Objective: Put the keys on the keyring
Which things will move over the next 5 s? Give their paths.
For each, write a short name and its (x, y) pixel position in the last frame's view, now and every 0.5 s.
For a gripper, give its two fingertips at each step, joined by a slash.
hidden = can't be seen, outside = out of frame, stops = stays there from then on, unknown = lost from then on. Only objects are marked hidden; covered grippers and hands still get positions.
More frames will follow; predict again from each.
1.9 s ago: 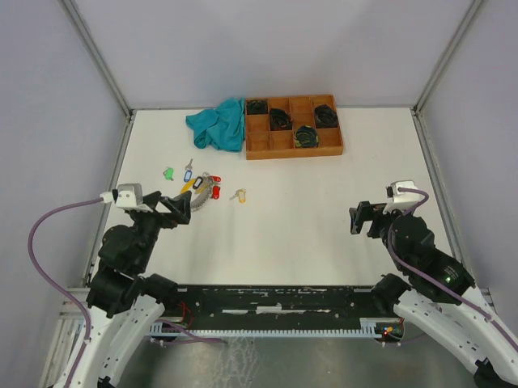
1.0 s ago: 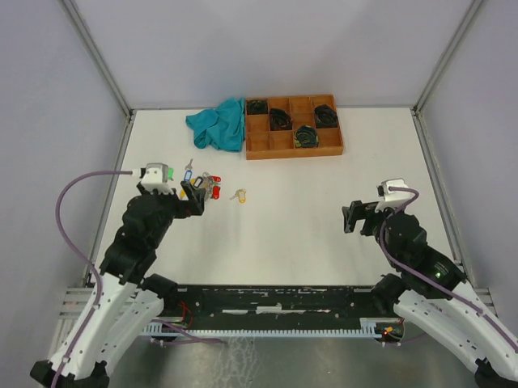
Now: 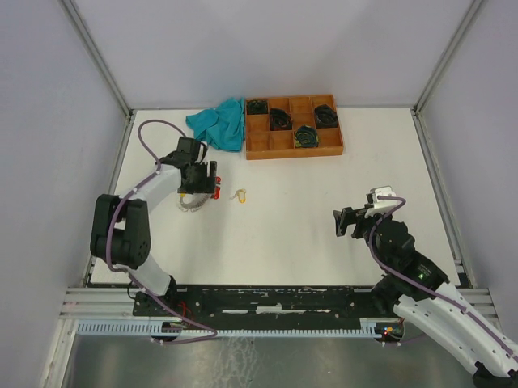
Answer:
large keyring with tagged keys: (199, 193) (199, 193) (208, 208) (232, 221) (259, 228) (277, 226) (278, 229) (274, 231) (273, 222) (265, 217) (265, 218)
robot's left gripper: (193, 192)/(212, 192) (193, 199)/(210, 199) (212, 214)/(221, 216) (233, 239)/(237, 239) (261, 239)/(263, 239) (279, 233)/(281, 234) (277, 240)/(278, 241) (270, 241)/(272, 243) (268, 229)/(270, 230) (253, 222)/(255, 225) (250, 223)/(251, 226)
robot's right gripper: (334, 210)/(363, 205) (334, 210)/(363, 204) (334, 210)/(363, 205) (327, 215)/(354, 207) (314, 224)/(338, 212) (309, 224)/(332, 211) (307, 223)/(329, 208) (299, 230)/(315, 210) (294, 230)/(307, 208) (289, 224)/(297, 208) (280, 222)/(285, 211)

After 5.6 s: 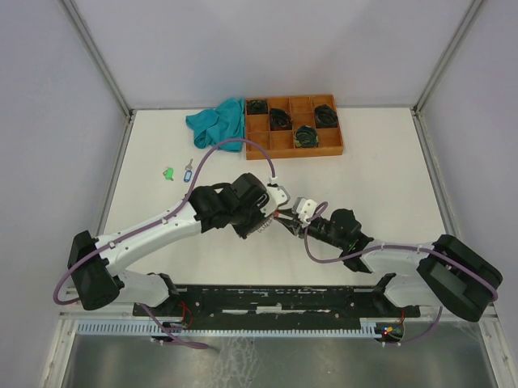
large keyring with tagged keys: (265, 220) (265, 221) (266, 220) (266, 221) (265, 221) (265, 221) (265, 220) (266, 220) (269, 220) (269, 221) (275, 226)
robot's left gripper: (252, 226)/(254, 229) (253, 227)/(255, 230) (253, 226)/(255, 228) (254, 228)/(256, 231) (254, 229)/(256, 232) (254, 227)/(256, 229) (255, 227)/(256, 230) (256, 228)/(257, 230) (256, 228)/(258, 230) (262, 230)/(264, 232) (260, 223)/(265, 226)
robot's right gripper: (274, 217)/(276, 211) (274, 215)/(275, 212) (278, 215)/(281, 209) (275, 218)/(281, 203) (280, 213)/(286, 202) (279, 219)/(282, 213) (276, 218)/(279, 212) (276, 215)/(278, 212) (278, 214)/(278, 214) (283, 213)/(283, 213) (284, 217)/(284, 217)

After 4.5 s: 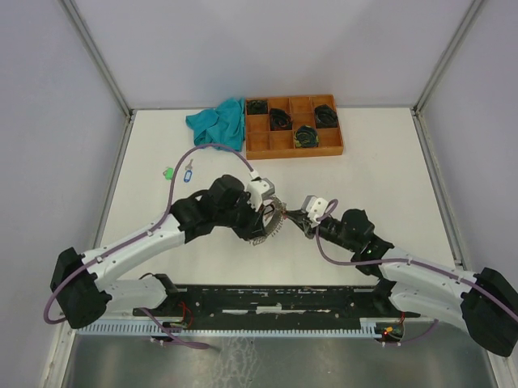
large keyring with tagged keys: (270, 221) (275, 226) (274, 229) (274, 231) (273, 234) (273, 231) stops
robot's left gripper: (263, 230)/(265, 232) (258, 219)/(264, 222) (257, 212)/(264, 217) (262, 214)/(267, 224) (267, 214)/(269, 222) (268, 213)/(269, 220) (269, 216)/(270, 222) (271, 220)/(272, 225) (271, 220)/(271, 220) stops
robot's right gripper: (283, 213)/(283, 213) (284, 217)/(284, 217) (281, 216)/(281, 216) (277, 219)/(277, 219) (274, 222)/(274, 222) (273, 218)/(273, 218) (272, 218)/(272, 218) (272, 218)/(272, 218) (271, 218)/(271, 218) (273, 218)/(272, 211) (275, 217)/(275, 206)

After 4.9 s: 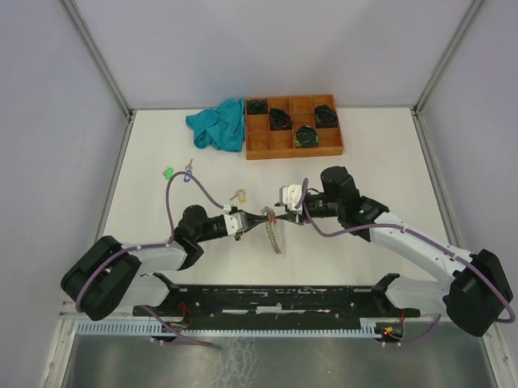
large keyring with tagged keys: (272, 229) (272, 227) (271, 227) (270, 230) (270, 230) (271, 229) (275, 228) (278, 227) (282, 227) (282, 226) (287, 227)
robot's left gripper: (268, 218)/(268, 218) (269, 216)/(269, 216) (269, 216)/(269, 216) (269, 218)/(269, 218) (270, 219)/(270, 219) (270, 220)/(270, 220) (272, 221)/(272, 221) (266, 209)/(269, 220) (248, 179)/(258, 188) (240, 180)/(251, 183) (236, 187)/(246, 189)
robot's right gripper: (275, 216)/(275, 205) (273, 216)/(273, 207) (272, 219)/(272, 215) (272, 219)/(272, 216) (272, 218)/(271, 216) (271, 219)/(271, 217) (272, 221)/(272, 221) (279, 214)/(279, 214) (286, 214)/(286, 214) stops

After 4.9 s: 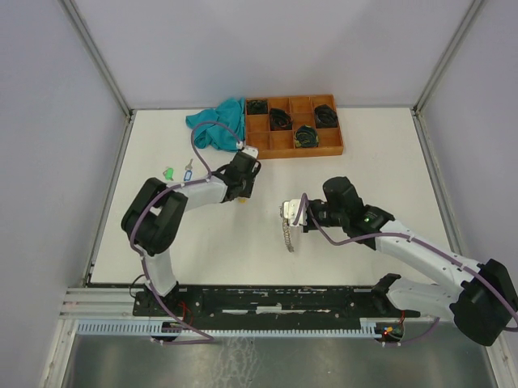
large keyring with tagged keys: (287, 227) (287, 227) (286, 228) (282, 227) (279, 227) (279, 231) (279, 233) (279, 235) stops
key with yellow tag: (239, 195) hidden hidden hidden (237, 196) hidden hidden (225, 210) stops
robot's left gripper: (236, 187)/(246, 189) (228, 197)/(235, 199) (228, 193)/(239, 194) (240, 182)/(252, 183) (242, 187)/(244, 188) (226, 209)/(232, 210) (220, 213)/(228, 212) (220, 211)/(225, 209) (221, 214)/(225, 212) (224, 213)/(226, 213) (227, 211)/(228, 211)
robot's right gripper: (288, 215)/(288, 215) (288, 216)/(288, 216) (287, 215)/(287, 215) (284, 214)/(284, 214) (282, 216)/(282, 216) (280, 220)/(280, 220) (280, 222)/(280, 222) (279, 225)/(279, 225) stops

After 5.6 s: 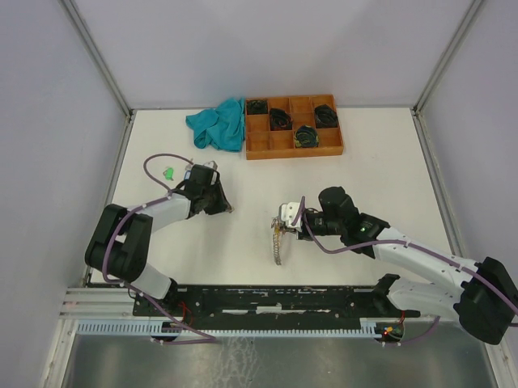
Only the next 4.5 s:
key with yellow tag: (228, 208) hidden hidden hidden hidden hidden (231, 203) (243, 200) (252, 207) (259, 215)
robot's left gripper: (229, 208)/(230, 208) (232, 207)/(232, 207) (229, 210)/(231, 209) (229, 211)/(231, 211) (229, 211)/(230, 210) (230, 213)/(230, 213) (230, 204)/(230, 204) (241, 195)/(241, 195) (253, 205)/(253, 205) (261, 215)/(261, 215)

